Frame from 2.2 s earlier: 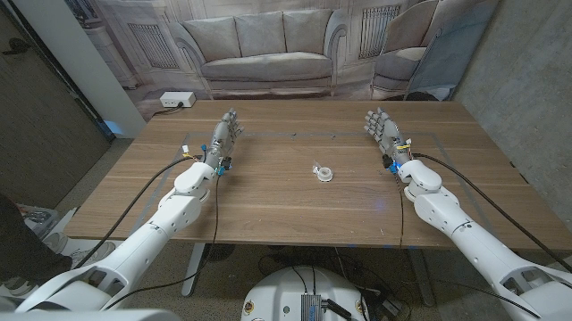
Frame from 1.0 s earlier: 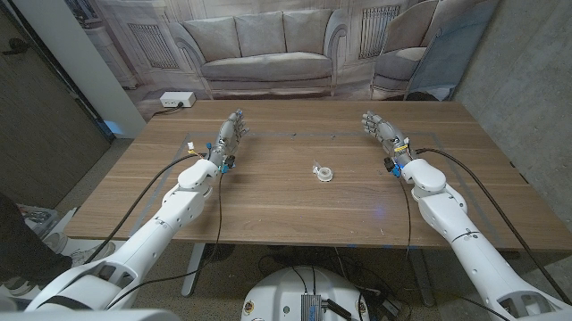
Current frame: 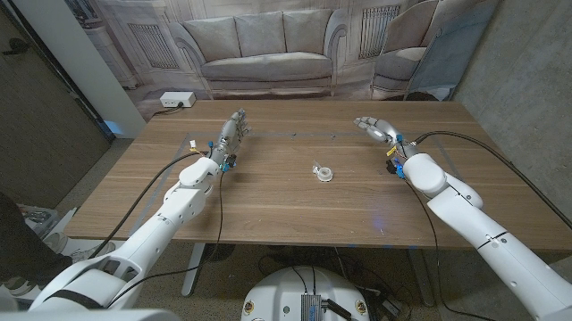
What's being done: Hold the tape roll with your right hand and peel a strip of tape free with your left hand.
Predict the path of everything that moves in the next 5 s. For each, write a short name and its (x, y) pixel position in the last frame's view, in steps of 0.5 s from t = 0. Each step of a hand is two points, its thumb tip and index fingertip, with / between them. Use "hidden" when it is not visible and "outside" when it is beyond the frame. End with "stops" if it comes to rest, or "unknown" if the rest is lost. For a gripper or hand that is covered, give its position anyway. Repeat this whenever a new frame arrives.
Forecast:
right robot hand: (367, 131)/(356, 120) (358, 134)/(352, 123) (349, 136)/(348, 125) (340, 140)/(343, 129) (330, 146)/(336, 134) (324, 151)/(333, 136) (321, 156)/(333, 138) (319, 163)/(334, 144) (318, 169)/(334, 151) (318, 173)/(334, 156) (318, 175)/(333, 159)

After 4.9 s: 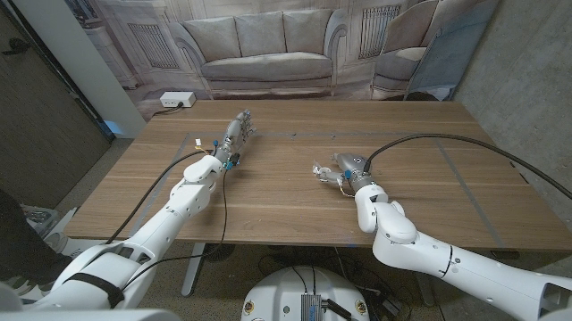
small white tape roll: (324, 174) (324, 174) (324, 173) (324, 173) (325, 172) (326, 171) (327, 168) (328, 163) (329, 156) (329, 150) (330, 147)
left robot hand: (256, 129)/(248, 111) (255, 129)/(247, 110) (255, 128)/(247, 110) (255, 127)/(247, 109) (255, 126)/(247, 108) (256, 126)/(248, 108) (257, 126)/(250, 108) (259, 124)/(253, 106) (264, 121)/(261, 102) (271, 118)/(273, 99) (278, 113)/(286, 97)
right robot hand: (318, 175)/(333, 159) (318, 175)/(332, 161) (318, 176)/(331, 163) (319, 176)/(331, 164) (320, 176)/(331, 165) (321, 176)/(331, 165) (323, 174)/(333, 162) (325, 168)/(334, 156) (326, 162)/(335, 149) (326, 157)/(335, 143) (327, 154)/(335, 140)

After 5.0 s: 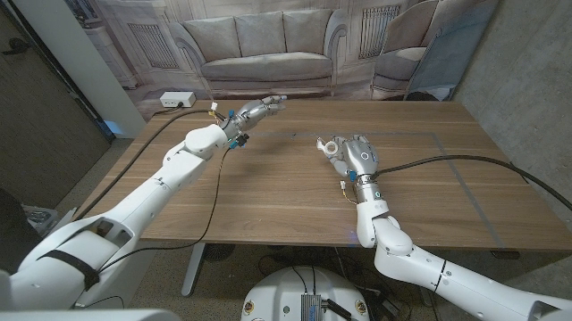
small white tape roll: (330, 147) (330, 147) (330, 146) (331, 143) (331, 136) (331, 136) stops
left robot hand: (278, 113)/(286, 97) (285, 116)/(292, 97) (291, 120)/(299, 98) (293, 125)/(303, 103) (296, 130)/(308, 111) (301, 125)/(316, 108) (306, 120)/(323, 106) (309, 120)/(326, 107) (308, 119)/(325, 107) (310, 116)/(325, 105) (314, 115)/(327, 106)
right robot hand: (327, 154)/(335, 140) (328, 154)/(336, 140) (328, 154)/(336, 139) (328, 150)/(337, 136) (330, 144)/(337, 130) (330, 144)/(337, 130) stops

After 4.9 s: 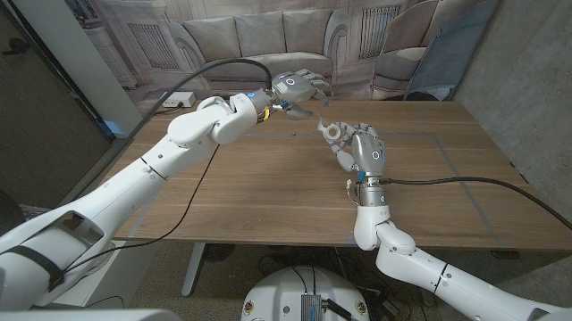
left robot hand: (313, 114)/(327, 105) (317, 116)/(328, 109) (319, 116)/(326, 113) (322, 114)/(325, 116) (321, 113)/(323, 114) (319, 110)/(321, 111) (317, 107)/(319, 107) (316, 104)/(318, 104) (315, 101)/(317, 100) (314, 98)/(317, 98) (313, 95)/(316, 95)

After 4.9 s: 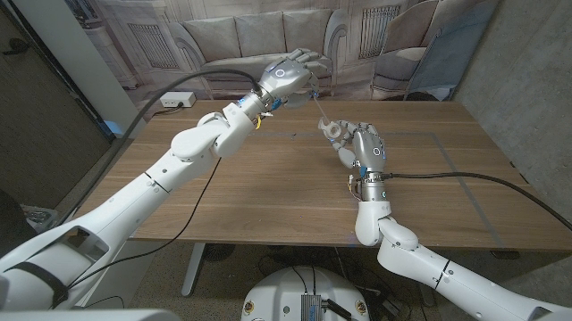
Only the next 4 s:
left robot hand: (314, 95)/(316, 95) (312, 93)/(314, 93) (310, 88)/(312, 89) (314, 92)/(316, 83) (317, 95)/(320, 77) (318, 93)/(323, 69) (317, 88)/(326, 61) (313, 82)/(320, 55) (305, 79)/(313, 52)

